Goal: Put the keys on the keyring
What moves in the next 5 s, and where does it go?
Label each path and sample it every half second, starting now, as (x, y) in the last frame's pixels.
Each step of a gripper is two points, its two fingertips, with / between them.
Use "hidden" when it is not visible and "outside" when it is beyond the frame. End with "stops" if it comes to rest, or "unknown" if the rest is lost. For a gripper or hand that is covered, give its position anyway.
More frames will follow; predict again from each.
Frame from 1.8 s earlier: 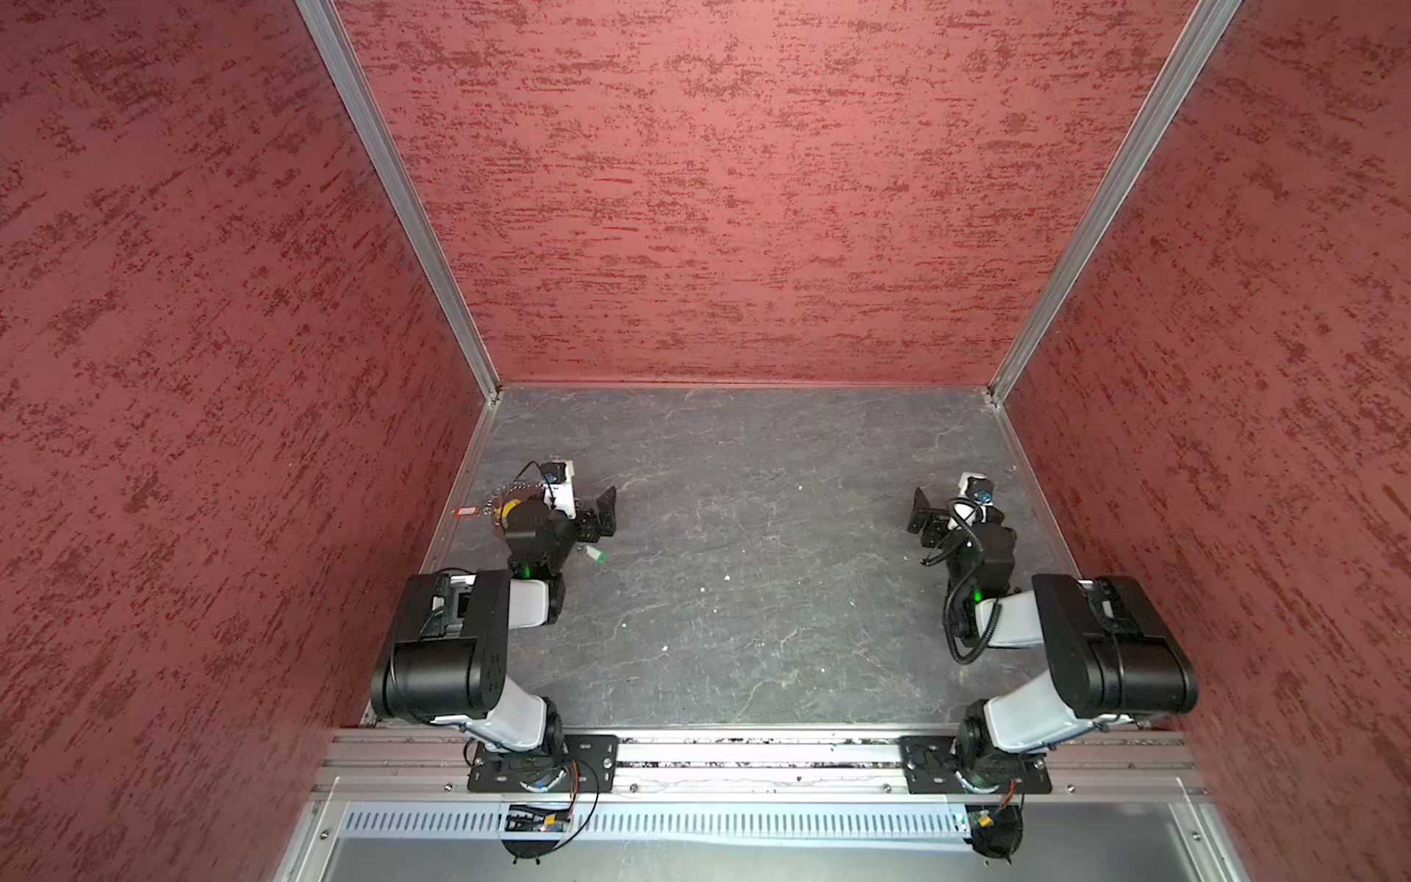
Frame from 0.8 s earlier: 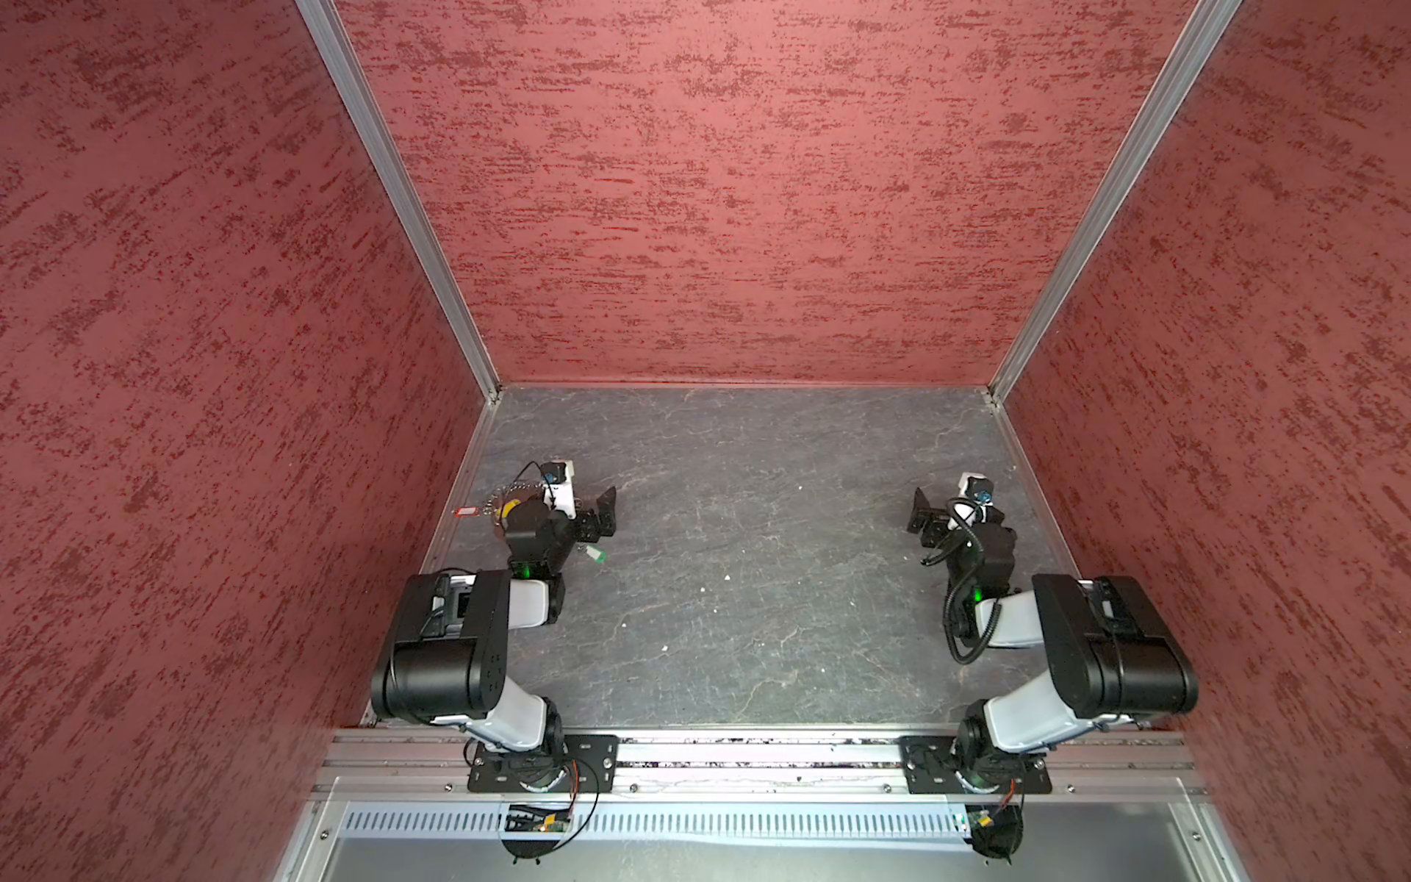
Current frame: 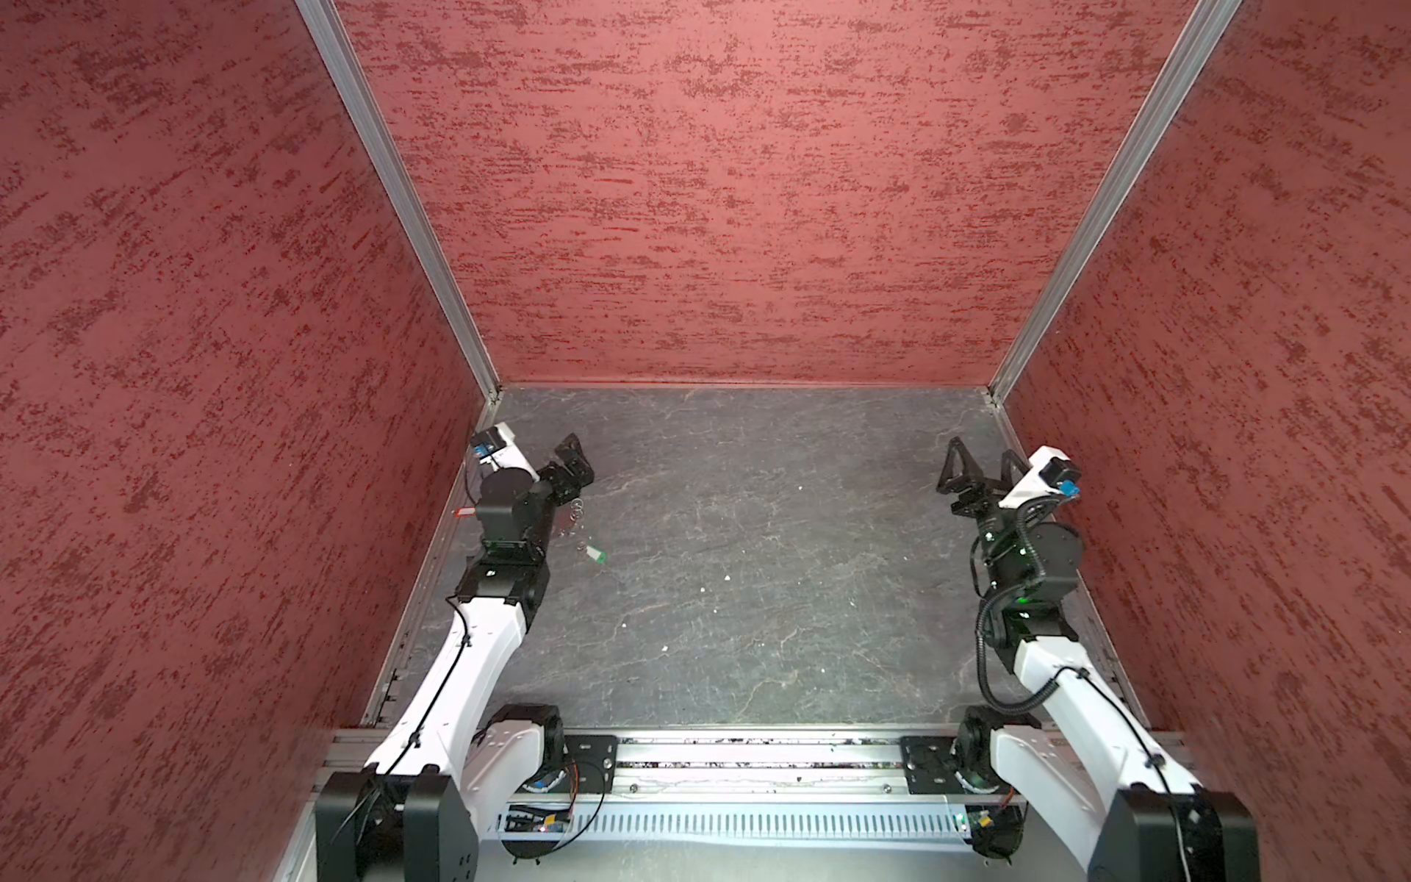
large metal keyring with tags: (540, 514) (545, 517) (547, 518) (563, 513) (635, 517) (719, 548) (735, 578) stops
robot's left gripper: (524, 462)/(573, 437) (519, 511)/(555, 472) (531, 523)/(565, 486) (577, 505)/(616, 476) (664, 503)/(709, 489) (742, 550)/(791, 553) (679, 551)/(729, 542) (704, 553)/(740, 540) (707, 549)/(736, 538) (718, 551)/(746, 540) (704, 549)/(731, 537)
robot's right gripper: (958, 439)/(1007, 452) (927, 473)/(966, 495) (905, 490)/(940, 513) (902, 491)/(936, 515) (917, 486)/(953, 514) (931, 495)/(969, 526) (908, 492)/(945, 523) (816, 520)/(848, 538) (755, 574)/(788, 585) (736, 568)/(767, 574) (725, 580)/(752, 586)

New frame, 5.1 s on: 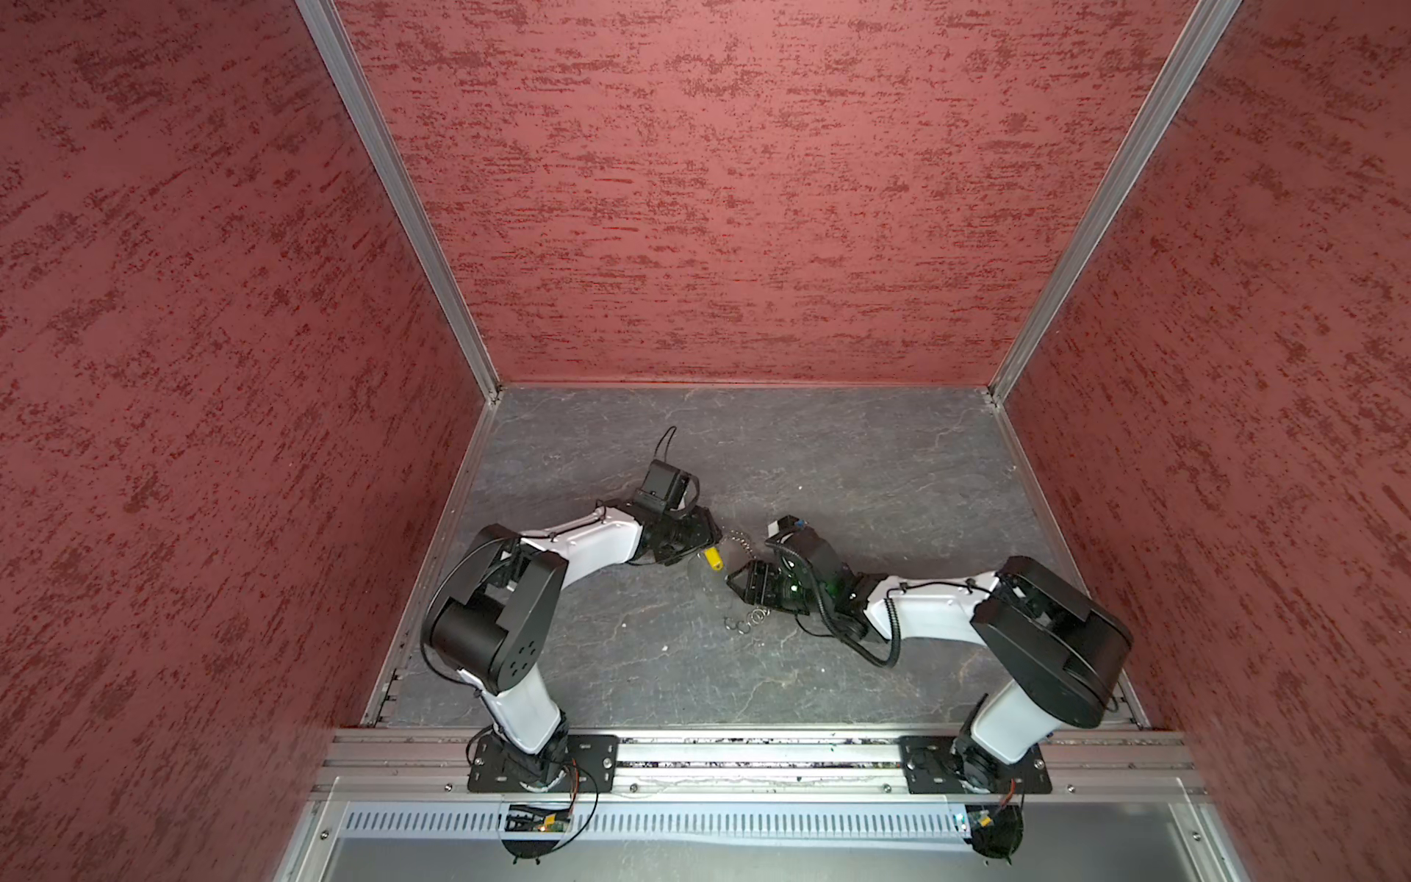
large metal keyring with tags: (741, 580) (743, 580) (743, 580) (741, 580) (737, 557) (769, 549) (768, 578) (781, 582) (782, 584) (779, 594) (781, 596)
robot's left gripper: (693, 547)/(720, 535) (698, 532)/(720, 526) (706, 534)/(718, 531) (710, 535)/(711, 535) (733, 503)/(733, 503) (770, 524)/(770, 525) (779, 549)/(779, 549) (780, 556)/(780, 556) (781, 559)/(781, 560) (781, 567)/(781, 567) (781, 572)/(781, 573)
robot's right gripper: (729, 579)/(756, 586) (733, 562)/(762, 568) (754, 554)/(786, 560) (766, 551)/(799, 557) (804, 519)/(839, 527) (811, 537)/(846, 526) (803, 556)/(828, 538) (803, 561)/(818, 547) (801, 569)/(812, 559) (788, 588)/(799, 575) (792, 582)/(801, 572)

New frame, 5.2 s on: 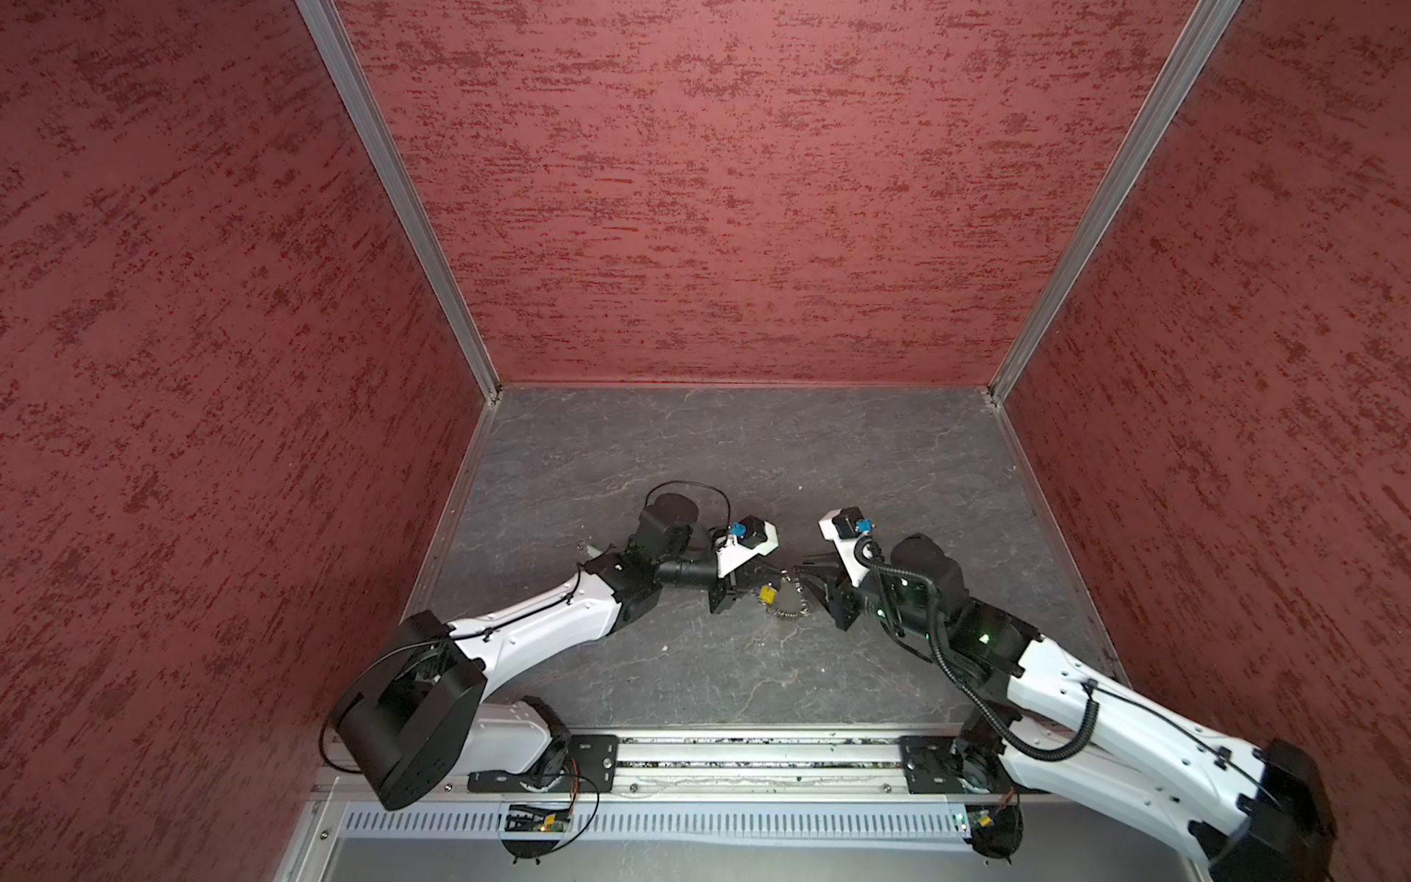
robot's right gripper: (793, 570)/(801, 562) (798, 586)/(807, 574) (789, 601)/(797, 587) (786, 605)/(792, 592) (788, 589)/(795, 577) (791, 598)/(799, 582) (784, 609)/(791, 592) stops

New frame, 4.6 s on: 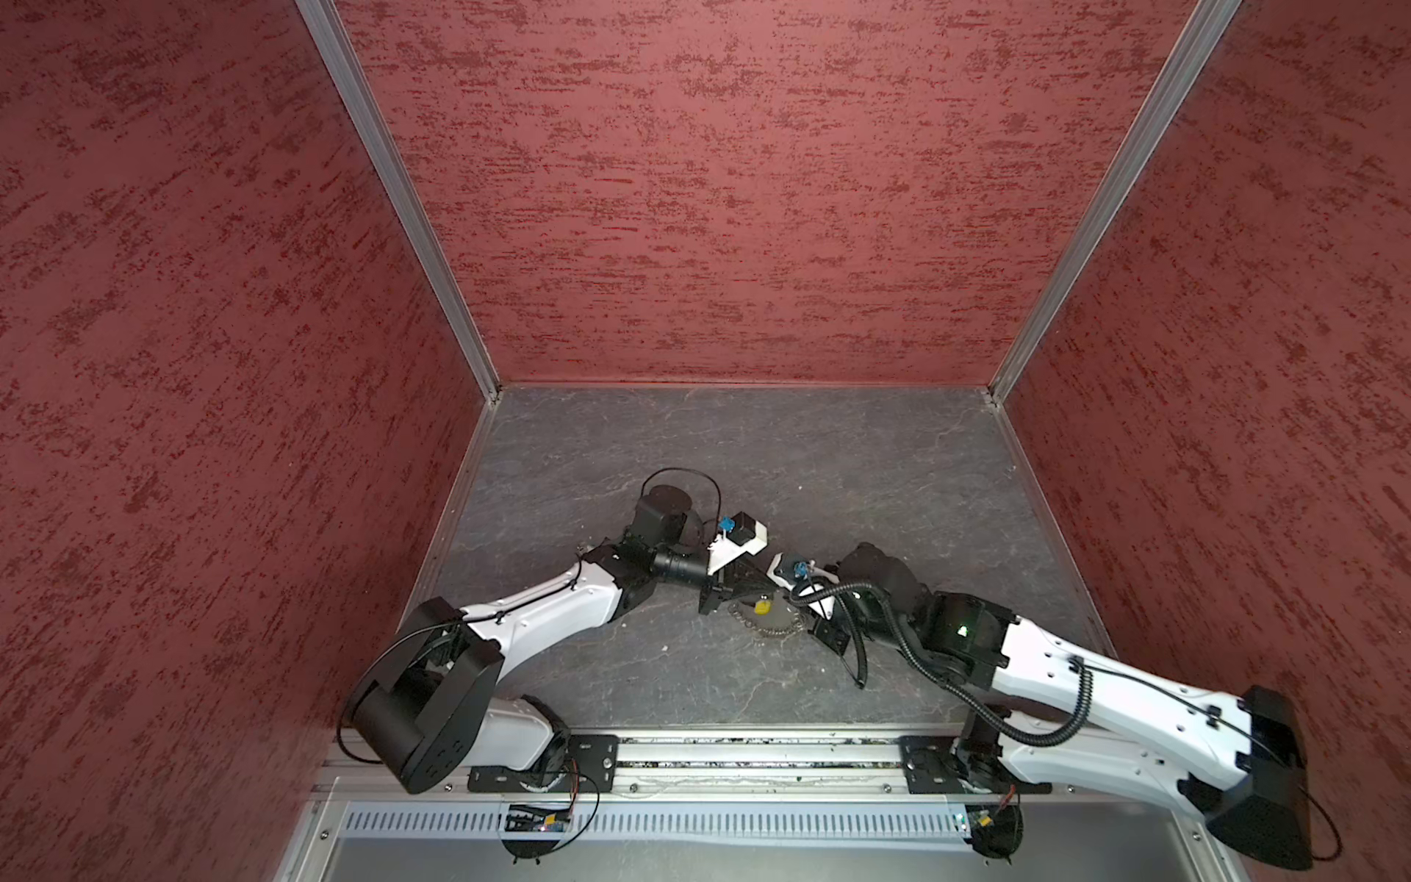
robot's left gripper: (776, 587)/(776, 587) (775, 589)/(775, 589) (775, 582)/(776, 586) (768, 558)/(770, 577) (776, 571)/(776, 583) (776, 578)/(776, 581) (776, 581)/(776, 581) (768, 586)/(768, 586) (768, 595)/(768, 596) stops

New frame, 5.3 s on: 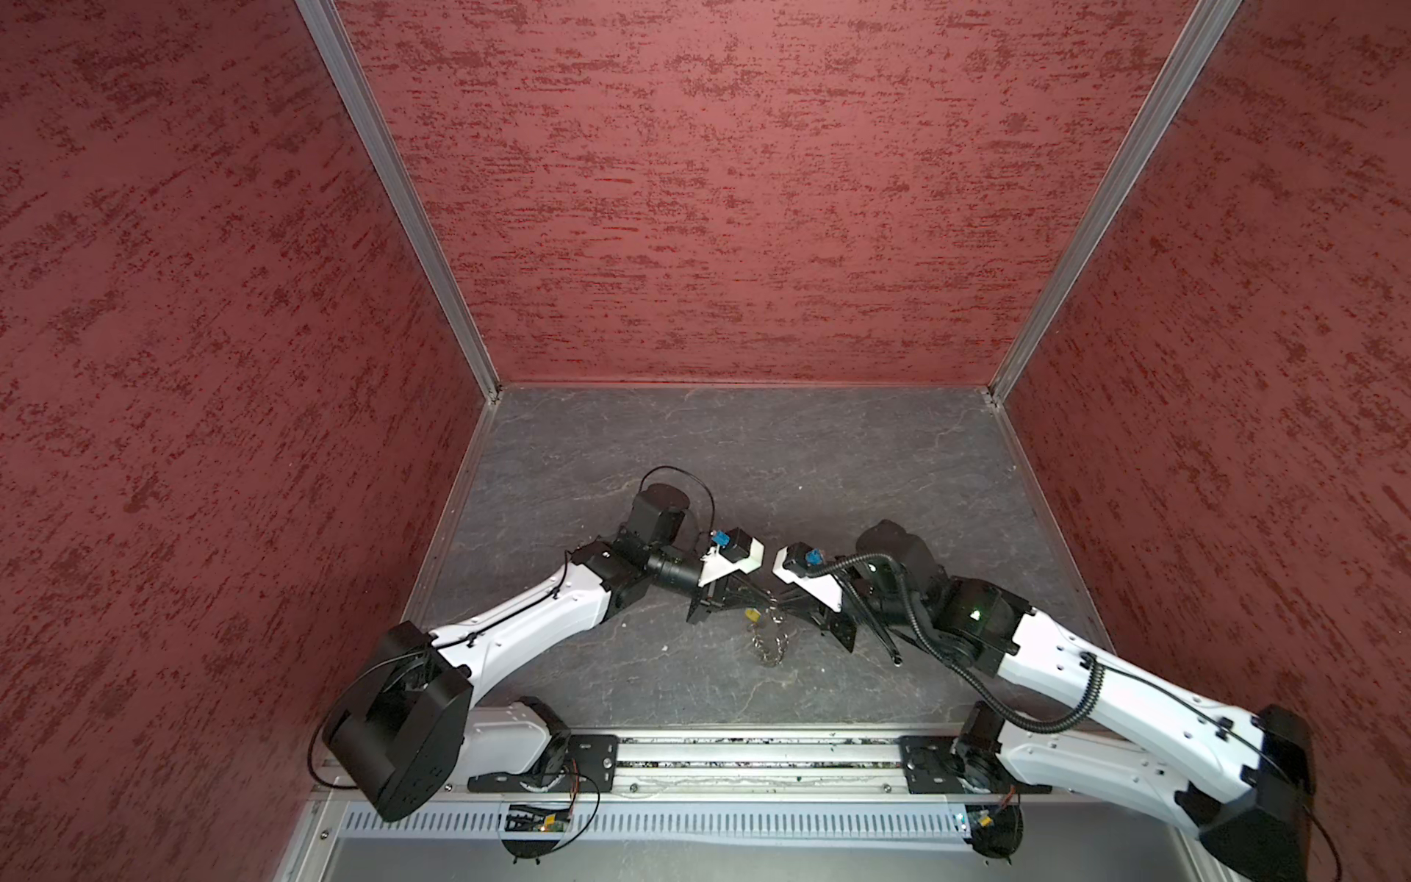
robot's left gripper: (771, 603)/(771, 604) (772, 597)/(771, 605) (768, 577)/(768, 591) (768, 580)/(768, 587) (768, 584)/(768, 585) (766, 586)/(766, 587) (767, 596)/(767, 597) (769, 598)/(769, 599) (762, 568)/(762, 581) stops
robot's right gripper: (779, 607)/(781, 599) (779, 601)/(779, 601) (779, 585)/(779, 585) (774, 583)/(775, 582) (774, 585)/(774, 585) (778, 592)/(781, 582) (776, 596)/(779, 588) (773, 596)/(773, 595) (782, 583)/(782, 583) (777, 575)/(777, 574) (771, 576)/(771, 575)

